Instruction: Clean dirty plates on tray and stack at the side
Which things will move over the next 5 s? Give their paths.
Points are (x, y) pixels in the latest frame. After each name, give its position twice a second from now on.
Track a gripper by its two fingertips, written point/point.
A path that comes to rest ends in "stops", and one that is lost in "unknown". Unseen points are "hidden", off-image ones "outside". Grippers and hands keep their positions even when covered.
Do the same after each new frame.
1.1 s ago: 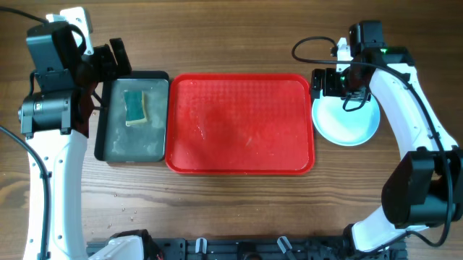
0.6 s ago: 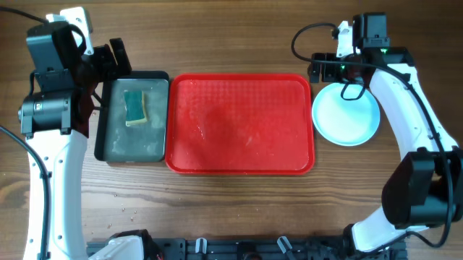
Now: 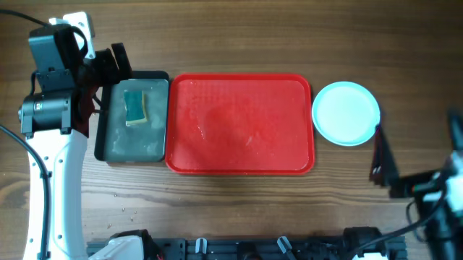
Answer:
robot's left gripper: (79, 59)/(123, 52) (79, 59)/(123, 52) (79, 59)/(123, 52) (79, 59)/(123, 52) (81, 63)/(126, 57) (74, 151)/(127, 148) (85, 147)/(136, 147) (111, 124)/(158, 133) (121, 137)/(160, 138) stops
robot's right gripper: (378, 122)/(448, 107) (343, 133)/(398, 122) (330, 133)/(371, 130) stops

